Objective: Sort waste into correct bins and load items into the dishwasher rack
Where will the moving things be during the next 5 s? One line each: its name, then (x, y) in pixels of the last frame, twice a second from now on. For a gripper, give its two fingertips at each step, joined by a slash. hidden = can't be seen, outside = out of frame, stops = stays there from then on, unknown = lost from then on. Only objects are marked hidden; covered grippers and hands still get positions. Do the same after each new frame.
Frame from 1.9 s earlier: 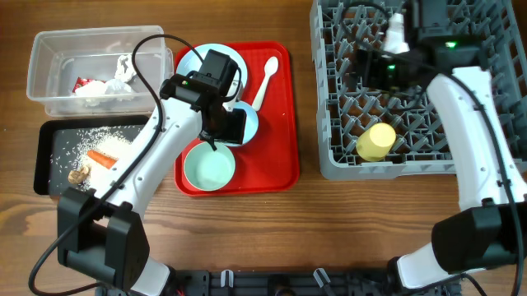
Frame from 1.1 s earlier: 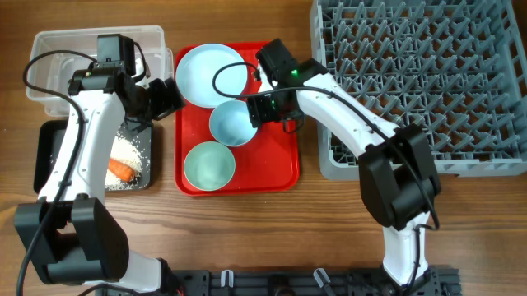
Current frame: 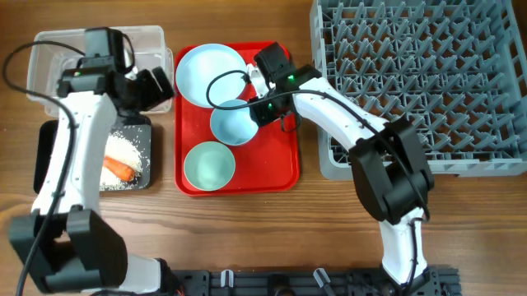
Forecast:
light blue bowl: (234, 123) (243, 112) (279, 80) (355, 16) (356, 14) (341, 27) stops
mint green bowl: (209, 166) (209, 166) (209, 166) (209, 166) (209, 166) (209, 166) (209, 166) (209, 166) (210, 162) (231, 130) (318, 83)
robot's left gripper: (132, 110)/(168, 90) (32, 114)/(74, 81) stops
robot's right gripper: (253, 117)/(264, 112) (258, 117)/(258, 117) (348, 26)/(348, 26) outside (364, 4)/outside outside (225, 46)/(253, 20) (217, 130)/(249, 124) (232, 159)/(240, 161) (247, 139)/(247, 139) (387, 49)/(387, 49)

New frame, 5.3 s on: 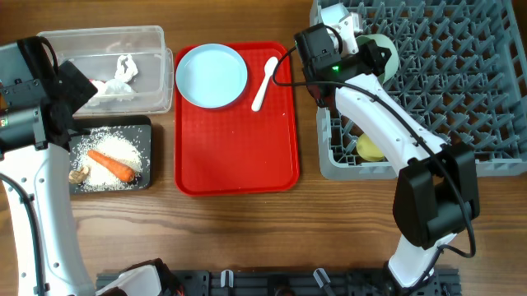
mint green bowl: (377, 58) (373, 59) (369, 60) (365, 61) (373, 50) (375, 48) (372, 49) (380, 46) (388, 43) (385, 44) (375, 49)
robot's right gripper: (388, 52)/(388, 52) (377, 52)/(377, 52) (382, 50)/(382, 50) (366, 55)/(371, 50) (331, 61)/(354, 43) (342, 26)/(386, 23) (379, 59)/(397, 68) (387, 66)/(391, 68) (393, 63)/(393, 63) (399, 53)/(399, 54) (382, 45)/(383, 45)

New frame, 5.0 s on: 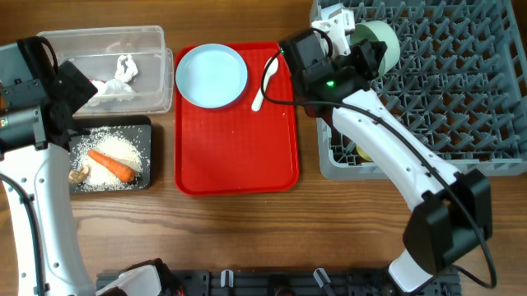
mint green bowl: (375, 49) (368, 63) (361, 75) (345, 94) stops
light blue plate: (212, 76) (212, 76) (212, 76) (212, 76) (212, 76) (212, 76) (212, 76) (213, 78) (217, 70) (259, 38) hidden
robot's right gripper: (382, 45)/(383, 45) (372, 53)/(372, 53) (355, 58)/(355, 57) (322, 69)/(331, 60) (217, 81)/(249, 52) (214, 40)/(244, 35) (232, 78)/(246, 79) (244, 80)/(250, 81) (246, 84)/(246, 84) (296, 15)/(296, 15) outside

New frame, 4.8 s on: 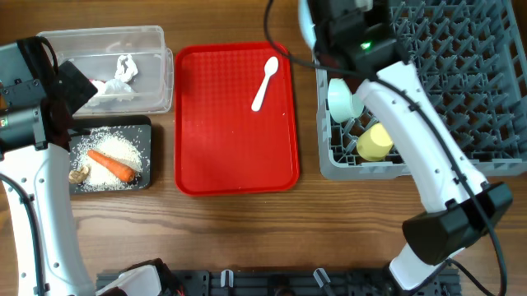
light blue plate: (315, 15) hidden (384, 23) (386, 26) stops
white plastic spoon: (265, 83) (265, 83) (265, 83) (265, 83) (265, 83) (265, 83) (259, 83) (255, 81) (362, 78) (404, 93) (392, 99)
robot's right gripper: (379, 3)/(380, 3) outside (410, 8)/(423, 4) (342, 7)/outside (232, 72)/(269, 79) (246, 73)/(269, 83) (258, 80)/(261, 81) (244, 89)/(245, 89) (373, 63)/(375, 62) (396, 87)/(398, 87) (372, 86)/(414, 84)

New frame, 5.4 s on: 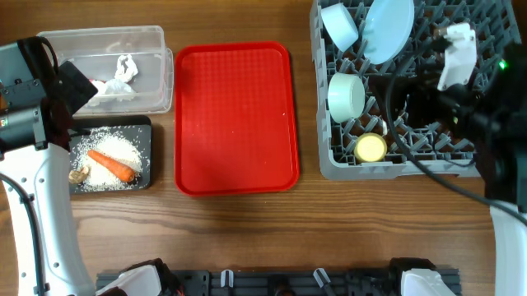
robot's left gripper: (30, 116)/(72, 83) (30, 116)/(72, 83) (30, 115)/(72, 83) (30, 116)/(72, 83) (30, 115)/(72, 83) (28, 110)/(77, 75) (92, 198)/(134, 173) (93, 186)/(132, 161) (110, 162)/(148, 147) (115, 164)/(152, 149) (115, 164)/(152, 149)
robot's right gripper: (370, 79)/(415, 67) (375, 81)/(424, 63) (353, 151)/(396, 137) (357, 158)/(401, 146) stops

